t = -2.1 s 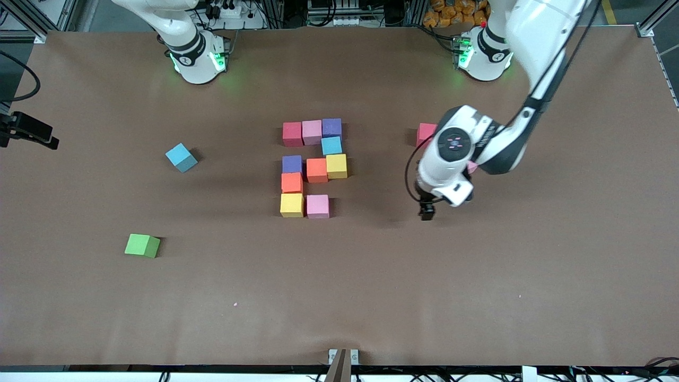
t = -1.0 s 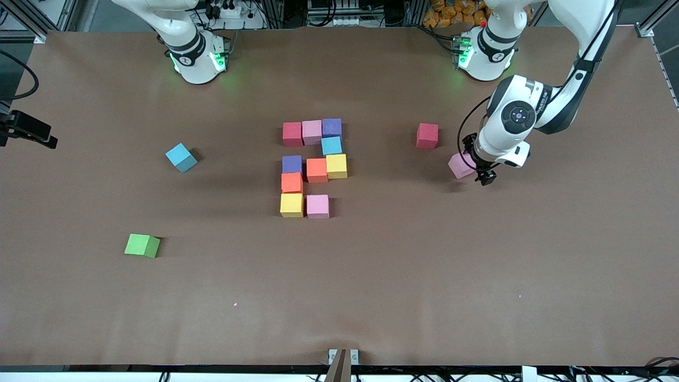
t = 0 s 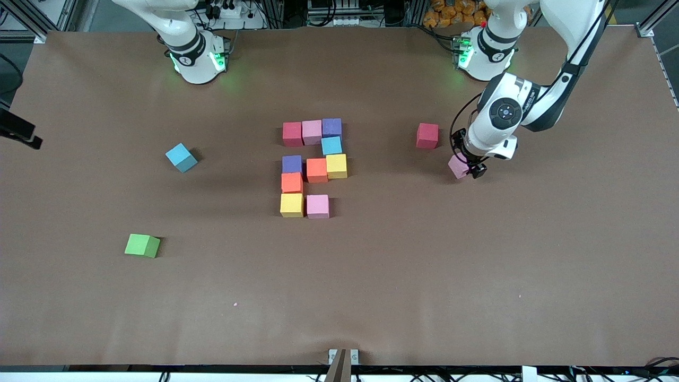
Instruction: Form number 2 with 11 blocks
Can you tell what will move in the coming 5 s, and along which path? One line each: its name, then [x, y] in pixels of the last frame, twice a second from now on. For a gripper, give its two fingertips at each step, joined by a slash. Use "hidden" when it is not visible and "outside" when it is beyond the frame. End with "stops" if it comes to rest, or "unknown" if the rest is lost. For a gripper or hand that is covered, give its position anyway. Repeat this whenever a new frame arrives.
pink block: [460, 164] [459, 164] [459, 164] [438, 177] [418, 190] [385, 198] [363, 203] [349, 204] [344, 208] [340, 208] [337, 208]
robot's left gripper: [469, 173]/[455, 150] [466, 173]/[453, 150] [468, 171]/[458, 157] [451, 178]/[444, 162] [419, 197]/[417, 180] [382, 207]/[384, 190] [362, 208]/[364, 191] [349, 212]/[351, 194] [343, 216]/[344, 199] [338, 216]/[338, 200] [337, 217]/[338, 201]
robot's right gripper: outside/[38, 145] outside/[36, 152] [18, 155]/[64, 155] [8, 157]/[53, 158] [7, 158]/[52, 159] stops

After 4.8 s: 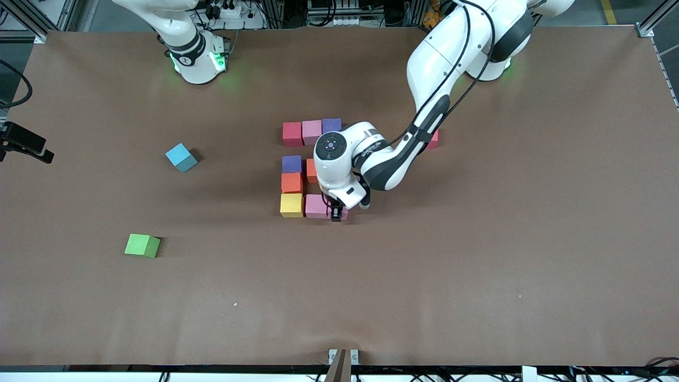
robot's left gripper: [338, 217]/[338, 200] [337, 217]/[338, 201] [336, 223]/[337, 198] [338, 218]/[339, 191] [369, 228]/[368, 197] [423, 238]/[427, 203] [452, 216]/[465, 183] [501, 178]/[524, 149] [533, 169]/[570, 151] [542, 150]/[588, 145] [557, 144]/[606, 144]

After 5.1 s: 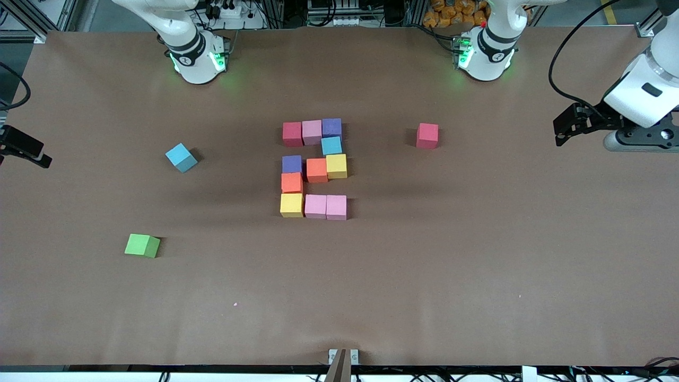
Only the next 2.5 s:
robot's left gripper: [558, 144]/[607, 144] [569, 145]/[618, 145] [565, 147]/[611, 146] [571, 151]/[616, 150] stops

